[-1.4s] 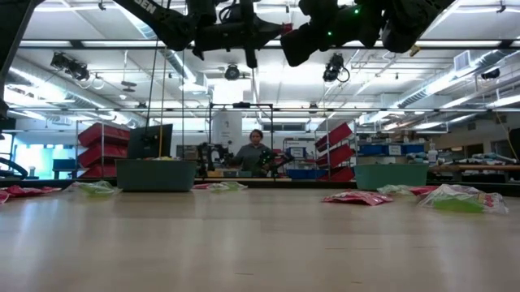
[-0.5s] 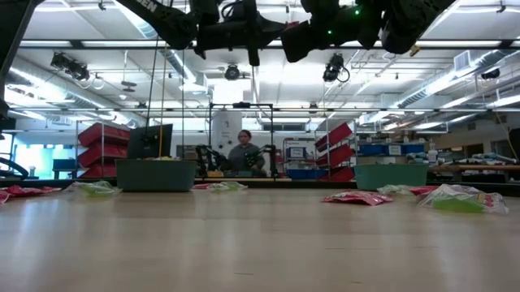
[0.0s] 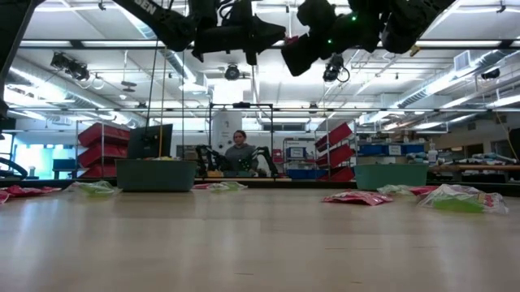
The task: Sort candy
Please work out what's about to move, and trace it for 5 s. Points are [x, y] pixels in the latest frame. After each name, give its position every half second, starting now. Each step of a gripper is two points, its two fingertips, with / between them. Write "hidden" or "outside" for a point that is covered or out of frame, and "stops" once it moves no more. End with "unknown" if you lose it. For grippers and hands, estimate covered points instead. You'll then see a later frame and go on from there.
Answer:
red Skittles packet: [299, 54] [326, 91] [353, 128] [375, 157] hidden hidden hidden hidden hidden hidden hidden
robot's left gripper: [285, 34]/[285, 29] [273, 43]/[274, 41] [250, 54]/[250, 53] [242, 73]/[243, 73] [241, 80]/[242, 79] [240, 82]/[241, 82] [239, 86]/[239, 86] [238, 88]/[238, 87] [228, 104]/[229, 103] [202, 134]/[202, 134] [211, 162]/[214, 162]
robot's right gripper: [294, 53]/[295, 53] [312, 90]/[312, 90] [367, 133]/[367, 132] [379, 158]/[379, 157] [380, 169]/[379, 161] [368, 148]/[372, 142] [376, 160]/[376, 160] [378, 173]/[378, 173] [377, 169]/[377, 169] [355, 143]/[355, 143] [347, 140]/[347, 140]

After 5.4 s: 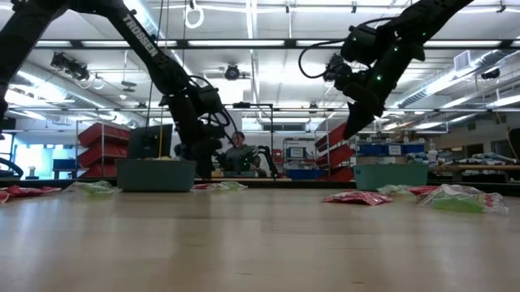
red Skittles packet: [202, 187] [202, 187] [204, 184] [234, 139] [253, 123] [272, 131] [290, 175] [297, 192] [296, 192] [289, 191] [288, 191]
robot's left gripper: [204, 178]/[208, 179] [208, 183]/[212, 185] [211, 180]/[211, 180] [236, 135]/[236, 135] [259, 113]/[259, 113] [267, 104]/[267, 104] [271, 99]/[270, 95] [267, 98]/[266, 96] [263, 103]/[263, 103] [239, 112]/[239, 112] [234, 117]/[234, 117]
robot's right gripper: [344, 138]/[344, 138] [342, 137]/[342, 137] [343, 137]/[343, 137] [323, 111]/[323, 111] [286, 104]/[287, 101] [277, 104]/[277, 101] [283, 101]/[283, 101] [303, 128]/[303, 128] [306, 180]/[305, 174] [305, 201]/[305, 198] [304, 172]/[304, 172]

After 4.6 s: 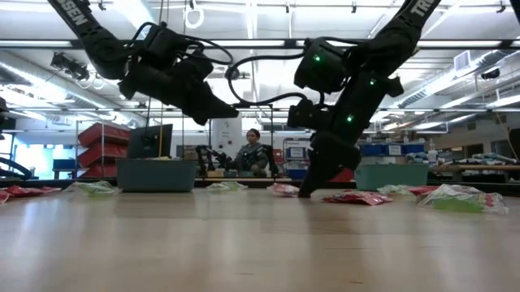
red Skittles packet: [287, 191] [288, 191] [289, 192] [291, 192] [293, 193] [293, 193] [293, 193] [293, 191] [306, 175] [335, 156] [361, 159]
robot's left gripper: [238, 114]/[238, 114] [234, 116]/[234, 116] [233, 117]/[233, 117] [231, 121]/[231, 121] [231, 122]/[230, 122] [230, 123]/[230, 123] [229, 125]/[228, 125] [227, 128]/[227, 128] stops
robot's right gripper: [304, 200]/[304, 200] [309, 165]/[309, 165] [297, 169]/[299, 169] [287, 195]/[295, 191] [298, 178]/[302, 178] [302, 167]/[303, 167] [287, 186]/[290, 188] [290, 191]/[290, 191] [298, 175]/[298, 175] [359, 131]/[359, 131] [401, 144]/[401, 144]

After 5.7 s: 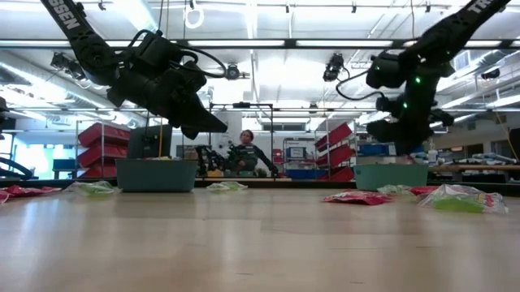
red Skittles packet: [357, 198] [357, 198] [357, 198] [357, 198] [357, 198] [357, 198] [352, 193] [342, 184] hidden hidden hidden
robot's left gripper: [226, 130]/[226, 130] [226, 130]/[226, 130] [225, 132]/[225, 132] [226, 131]/[226, 131] [231, 120]/[230, 120] [230, 122]/[230, 122] [231, 117]/[231, 117] [238, 78]/[238, 78] [223, 73]/[223, 73] [223, 75]/[223, 75] [223, 78]/[223, 78]
robot's right gripper: [400, 156]/[406, 154] [375, 149]/[376, 149] [378, 176]/[378, 176] [361, 146]/[362, 146] [347, 139]/[347, 139] [349, 179]/[349, 182] [350, 200]/[348, 200] [339, 173]/[339, 173] [361, 128]/[361, 128] [376, 151]/[376, 151] [375, 171]/[377, 171]

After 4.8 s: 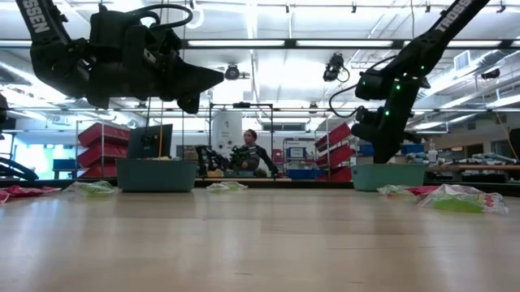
red Skittles packet: [427, 191] [427, 191] [427, 191] [427, 191] [415, 175] [400, 155] [385, 137] [395, 157] hidden hidden hidden
robot's left gripper: [223, 77]/[223, 77] [223, 78]/[223, 78] [223, 79]/[223, 79] [223, 82]/[223, 82] [222, 87]/[222, 87] [222, 87]/[222, 87] [222, 87]/[222, 87] [222, 87]/[222, 87] [222, 88]/[222, 88] [222, 92]/[222, 92] [222, 100]/[222, 100]
robot's right gripper: [376, 168]/[376, 168] [371, 153]/[381, 153] [376, 130]/[377, 131] [425, 157]/[423, 161] [422, 196]/[416, 193] [393, 169]/[393, 169] [374, 137]/[374, 137] [384, 161]/[384, 161] [388, 165]/[391, 162] [400, 166]/[400, 166] [384, 163]/[384, 163]

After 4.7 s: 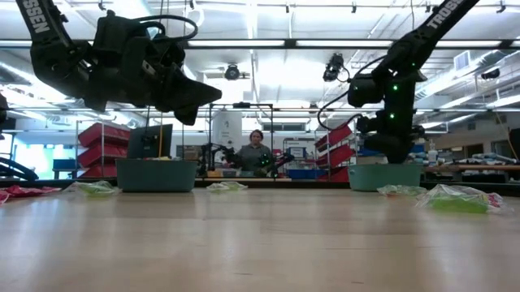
red Skittles packet: [31, 191] [31, 191] [31, 191] [31, 191] [32, 190] [33, 190] [66, 172] [151, 107] [188, 82] [195, 76] [201, 70]
robot's left gripper: [221, 95]/[221, 95] [221, 114]/[221, 114] [139, 138]/[139, 138] [37, 165]/[37, 165] [16, 184]/[11, 186] [22, 193]/[21, 195] [59, 152]/[59, 152] [146, 78]/[146, 78] [178, 53]/[178, 53] [189, 42]/[189, 42] [197, 34]/[197, 34]
robot's right gripper: [394, 173]/[394, 173] [377, 144]/[377, 144] [337, 109]/[337, 109] [322, 107]/[322, 107] [321, 106]/[321, 106] [321, 106]/[321, 106] [320, 104]/[320, 104] [274, 75]/[275, 79] [230, 53]/[231, 66] [223, 45]/[224, 58] [223, 45]/[223, 57]

